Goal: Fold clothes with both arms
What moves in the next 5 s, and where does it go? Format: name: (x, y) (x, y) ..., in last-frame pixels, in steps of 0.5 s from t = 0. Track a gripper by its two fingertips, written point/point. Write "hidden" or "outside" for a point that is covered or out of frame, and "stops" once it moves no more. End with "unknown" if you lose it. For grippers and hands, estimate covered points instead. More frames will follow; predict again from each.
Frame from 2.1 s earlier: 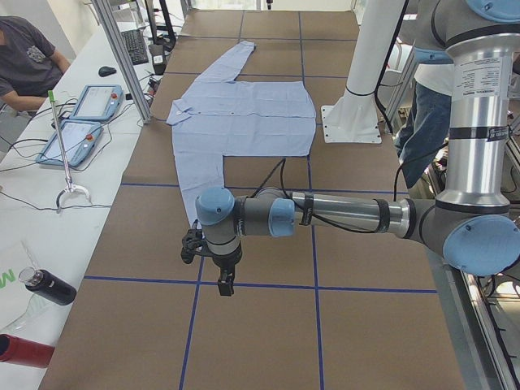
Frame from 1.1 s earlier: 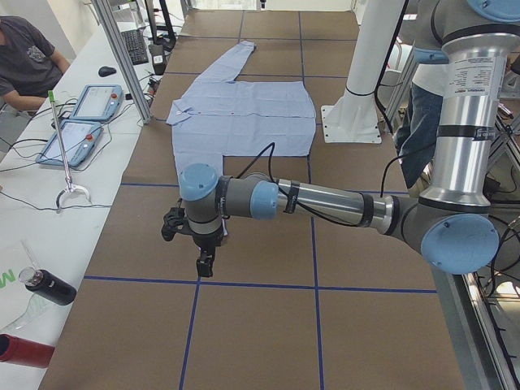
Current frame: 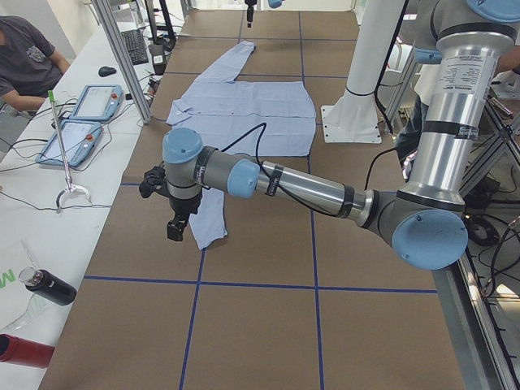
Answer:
robot's right gripper: (251, 28)/(252, 22) (251, 37)/(253, 32) (252, 43)/(255, 37) stops

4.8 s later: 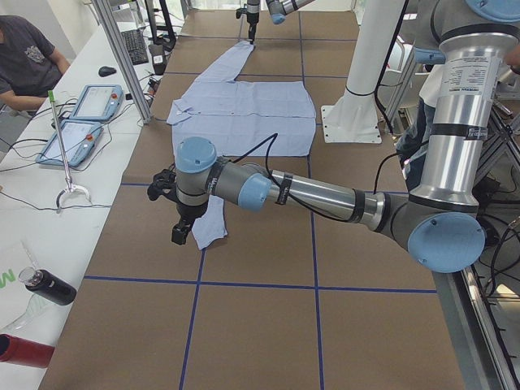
robot's right gripper: (253, 44)/(254, 41) (253, 45)/(254, 42) (253, 45)/(254, 42) (253, 45)/(254, 43) (252, 43)/(252, 43) (248, 36)/(248, 36) (232, 40)/(232, 40) (219, 57)/(219, 57) (216, 64)/(216, 64) (217, 80)/(217, 80) (224, 109)/(224, 109)

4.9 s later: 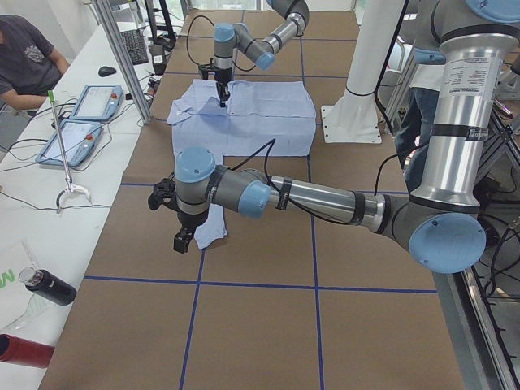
robot's left gripper: (184, 249)/(199, 224) (185, 250)/(199, 226) (183, 249)/(195, 223) (197, 246)/(201, 221) (212, 243)/(211, 219) (216, 244)/(214, 223) (215, 243)/(213, 227) (214, 241)/(213, 232) stops
robot's right gripper: (223, 107)/(223, 107) (227, 122)/(224, 117) (230, 124)/(224, 113) (230, 108)/(227, 97) (231, 85)/(231, 74) (233, 77)/(233, 66) stops

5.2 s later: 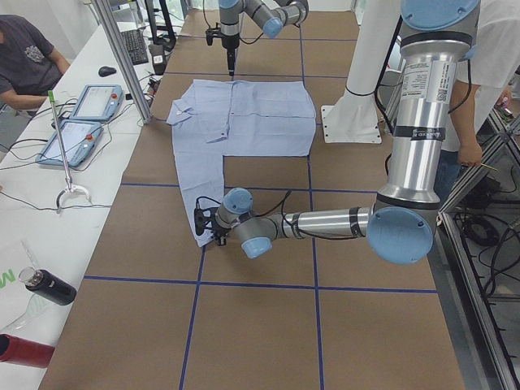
light blue long-sleeved shirt: (233, 134) (233, 133) (234, 131) (236, 128) (237, 124) (239, 120) (241, 116) stops
robot's left gripper: (214, 237)/(213, 232) (214, 235)/(213, 232) (213, 221)/(213, 221) (203, 179)/(203, 179) (201, 128)/(201, 128) (206, 93)/(206, 93) (211, 69)/(211, 69) (221, 66)/(221, 66) (230, 78)/(230, 78) (247, 86)/(247, 86) (254, 87)/(251, 80)
robot's right gripper: (233, 76)/(233, 65) (233, 76)/(233, 65) (234, 73)/(234, 63) (236, 63)/(236, 53) (241, 48)/(241, 39) (242, 38)/(242, 29) stops

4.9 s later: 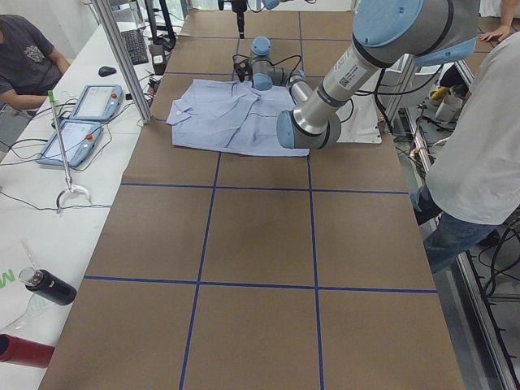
robot's left gripper: (253, 87)/(251, 81) (255, 95)/(250, 79) (250, 108)/(247, 92) (250, 113)/(247, 96) (250, 113)/(247, 96) (249, 114)/(247, 98) (249, 114)/(247, 97) (249, 114)/(246, 97) (247, 116)/(245, 99) (261, 138)/(257, 123) (288, 149)/(283, 134)
robot's right gripper: (243, 39)/(243, 31) (249, 46)/(250, 38) (268, 68)/(269, 61) (286, 78)/(286, 70) (296, 85)/(297, 77) (301, 87)/(302, 79) (303, 86)/(304, 79) (304, 85)/(304, 82) stops

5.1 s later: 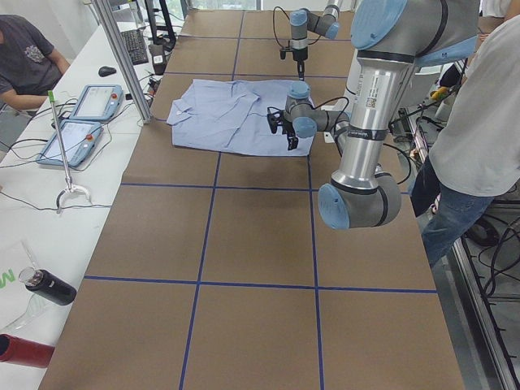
light blue long-sleeved shirt: (242, 117) (242, 117) (242, 117) (242, 117) (242, 117) (242, 117) (242, 117) (243, 117) (245, 117) (251, 115) (258, 113)
robot's left gripper: (290, 150)/(285, 135) (297, 154)/(292, 141) (299, 155)/(295, 146) (301, 155)/(298, 149) (301, 157)/(299, 151) (303, 158)/(300, 152) (304, 157)/(301, 152) (303, 155)/(302, 154) (303, 151)/(303, 151) (307, 144)/(306, 144) (324, 134)/(324, 133)
robot's right gripper: (302, 84)/(302, 84) (301, 83)/(301, 83) (300, 83)/(300, 83) (300, 82)/(300, 82) (300, 82)/(300, 82) (300, 82)/(300, 82) (299, 81)/(299, 81) (299, 81)/(299, 81) (299, 81)/(299, 81) (299, 74)/(299, 74) (313, 65)/(313, 65)

